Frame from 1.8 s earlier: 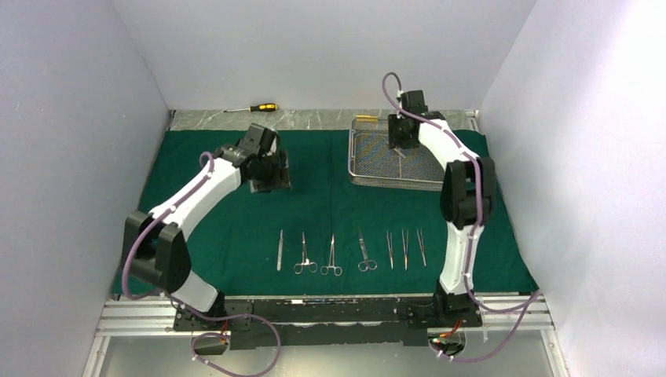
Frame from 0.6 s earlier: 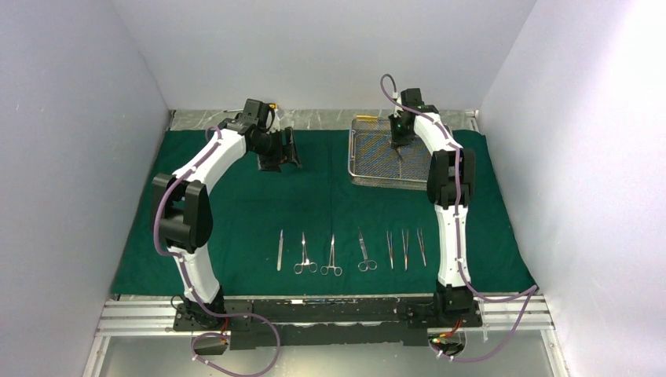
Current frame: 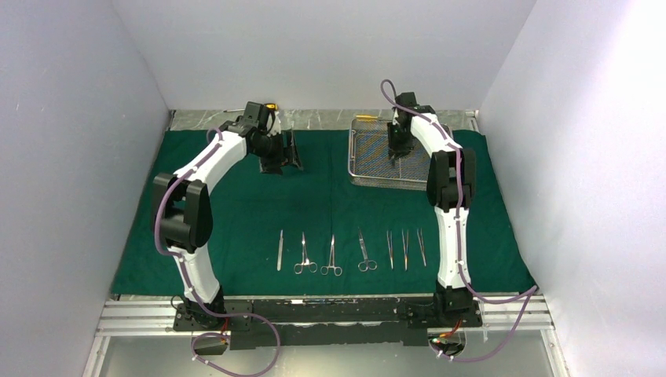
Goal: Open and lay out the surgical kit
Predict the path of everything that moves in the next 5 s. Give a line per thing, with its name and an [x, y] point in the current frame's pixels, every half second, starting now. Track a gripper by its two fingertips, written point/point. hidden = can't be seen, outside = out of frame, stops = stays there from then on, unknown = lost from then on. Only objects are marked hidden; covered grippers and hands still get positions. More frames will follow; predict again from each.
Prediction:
flat steel scalpel handle: [393, 155] [393, 155] [394, 153] [393, 147] [382, 145] [349, 154] [336, 168] [277, 217] [250, 248] [255, 253] [259, 252]
robot's left gripper: [283, 173]/[302, 168] [284, 175]/[303, 169] [287, 168]/[305, 163] [308, 149]/[322, 141] [338, 140]/[350, 131] [346, 148]/[352, 143] [338, 158]/[338, 158] [266, 219]/[266, 219] [250, 244]/[250, 244] [254, 245]/[254, 245] [260, 241]/[262, 241]
robot's right gripper: [390, 158]/[395, 158] [392, 161]/[395, 161] [393, 159]/[395, 159] [395, 148]/[398, 148] [380, 148]/[382, 149] [349, 156]/[352, 156] [339, 161]/[351, 161] [351, 153]/[361, 155] [358, 151]/[368, 153] stops

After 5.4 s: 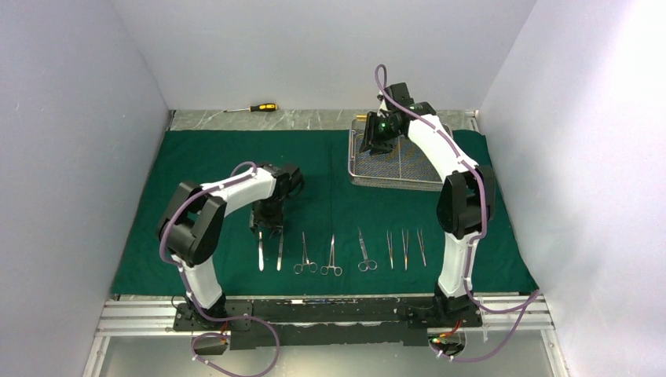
robot's left gripper: [256, 234]/[268, 236] [256, 196]/[271, 194] [259, 182]/[272, 177] [261, 179]/[272, 174] [264, 178]/[274, 174] [266, 178]/[275, 174] [268, 176]/[277, 172] [273, 174]/[282, 170] [275, 171]/[284, 167] [277, 171]/[286, 166] [283, 162]/[293, 155]
robot's right gripper: [361, 151]/[371, 153] [407, 133]/[417, 136] [418, 129]/[428, 133] [421, 132]/[432, 137] [419, 131]/[425, 133] [411, 134]/[416, 136] [413, 132]/[417, 134] [414, 128]/[416, 129] [412, 134]/[413, 134] [415, 136]/[418, 138] [416, 129]/[421, 133]

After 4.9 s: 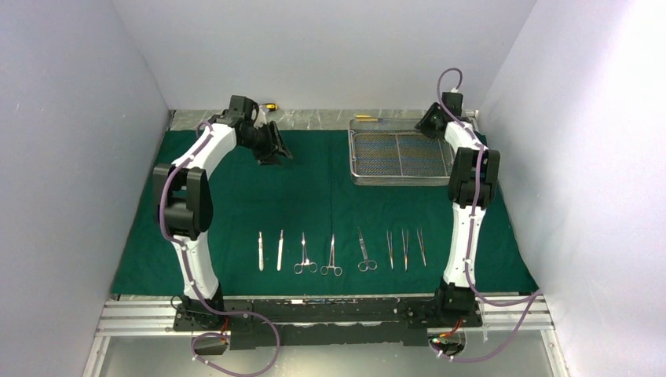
flat steel scalpel handle: [404, 132] [400, 132] [395, 133] [391, 134] [390, 134] [389, 134] [387, 134] [380, 145] stops
robot's left gripper: [282, 163]/[292, 157] [304, 156]/[317, 148] [324, 159]/[336, 152] [329, 154]/[340, 146] [331, 149]/[342, 142] [336, 150]/[346, 143] [342, 151]/[348, 147] [342, 149]/[348, 146] [335, 149]/[346, 145] [313, 139]/[328, 132] [303, 148]/[320, 143]
robot's right gripper: [417, 127]/[422, 131] [413, 129]/[415, 131] [405, 130]/[407, 132] [400, 139]/[402, 140] [412, 122]/[414, 124] [405, 130]/[407, 131] [399, 130]/[400, 131] [386, 147]/[388, 148] [383, 138]/[391, 139] [378, 148]/[388, 148] [380, 150]/[386, 150]

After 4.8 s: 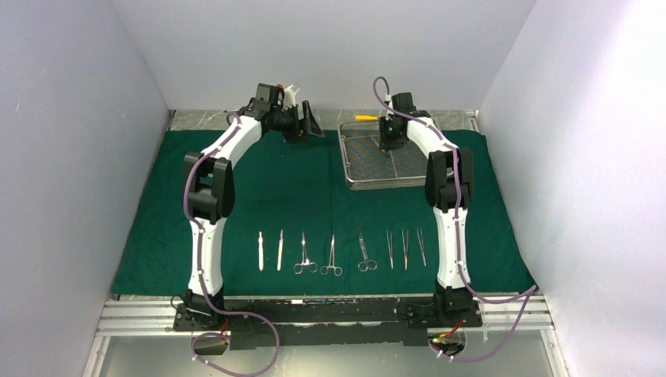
flat steel scalpel handle: [379, 145] [377, 149] [378, 154] [379, 160] [380, 161] [380, 157] [376, 149] [358, 150] [346, 152] [333, 154] [323, 152]
robot's left gripper: [308, 141]/[324, 135] [300, 149]/[316, 145] [297, 153]/[313, 148] [297, 153]/[313, 148] [297, 151]/[314, 147] [303, 142]/[319, 135] [324, 140]/[336, 130] [340, 142]/[351, 130] [344, 139]/[346, 136] [335, 144]/[335, 144] [325, 132]/[325, 132]
robot's right gripper: [380, 150]/[386, 149] [379, 153]/[381, 153] [379, 162]/[381, 162] [377, 165]/[381, 164] [378, 164]/[380, 164] [379, 161]/[381, 161] [375, 150]/[377, 150] [356, 149]/[358, 149] [344, 153]/[346, 153] [334, 155]/[348, 155] [321, 148]/[326, 149]

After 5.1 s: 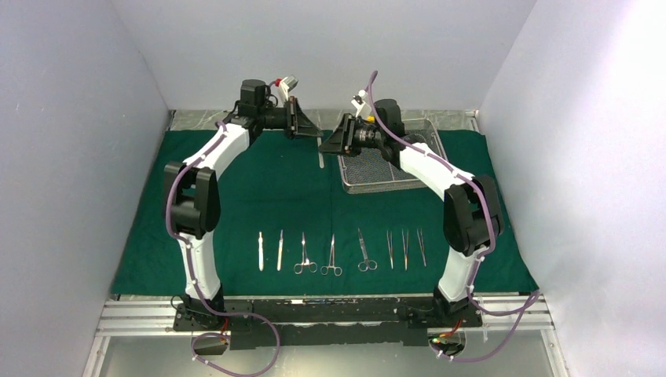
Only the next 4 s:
flat steel scalpel handle: [321, 151] [318, 149] [297, 168] [254, 216] [240, 241] [242, 249] stops
robot's left gripper: [323, 134]/[323, 134] [320, 132]/[321, 131] [249, 163]/[269, 149] [189, 184]/[217, 166] [171, 203]/[200, 184] [173, 208]/[202, 189] [170, 202]/[199, 183] [181, 196]/[215, 180] [175, 216]/[209, 202]
robot's right gripper: [319, 148]/[324, 150] [314, 145]/[314, 145] [294, 160]/[294, 160] [247, 220]/[247, 220] [244, 243]/[244, 243] [239, 247]/[245, 249] [249, 236]/[266, 240] [349, 187]/[377, 195] [438, 213]/[471, 224]

